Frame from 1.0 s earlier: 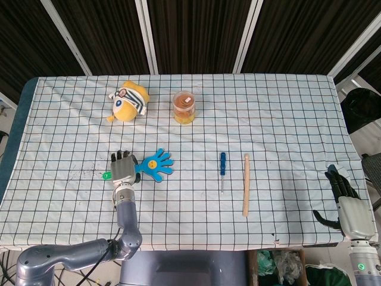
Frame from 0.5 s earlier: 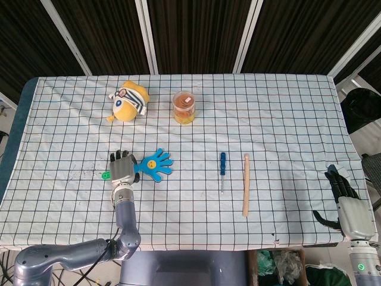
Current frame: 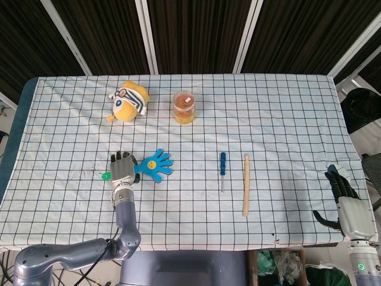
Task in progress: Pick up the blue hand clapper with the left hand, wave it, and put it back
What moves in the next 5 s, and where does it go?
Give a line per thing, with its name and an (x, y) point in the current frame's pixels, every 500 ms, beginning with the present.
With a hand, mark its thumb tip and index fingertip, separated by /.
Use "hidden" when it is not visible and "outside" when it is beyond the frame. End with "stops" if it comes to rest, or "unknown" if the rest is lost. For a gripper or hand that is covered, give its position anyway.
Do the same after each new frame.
blue hand clapper with green handle: (142, 167) (142, 167) (145, 164) (149, 159) (155, 156) (151, 165) (133, 186) (91, 168) (104, 174) (111, 177) (79, 170)
left robot hand: (136, 170)/(134, 159) (136, 170)/(134, 160) (140, 167)/(139, 160) (145, 164)/(146, 157) (151, 162)/(151, 155) (145, 172)/(146, 163) (124, 192)/(127, 181) (89, 174)/(89, 165) (100, 180)/(101, 170) (106, 183)/(108, 172) (79, 175)/(78, 166)

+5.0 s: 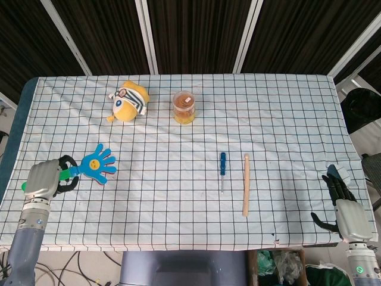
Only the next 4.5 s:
blue hand clapper with green handle: (77, 170) (104, 167) (120, 181) (93, 167) (96, 172) (126, 171) (142, 174) (143, 177) (143, 181) (143, 181)
left robot hand: (77, 175)/(77, 166) (102, 175)/(102, 165) (115, 187)/(117, 176) (91, 174)/(91, 164) (95, 178)/(95, 168) (121, 177)/(122, 167) (136, 178)/(138, 170) (139, 179)/(142, 172) (127, 188)/(131, 148) (80, 196)/(79, 153)

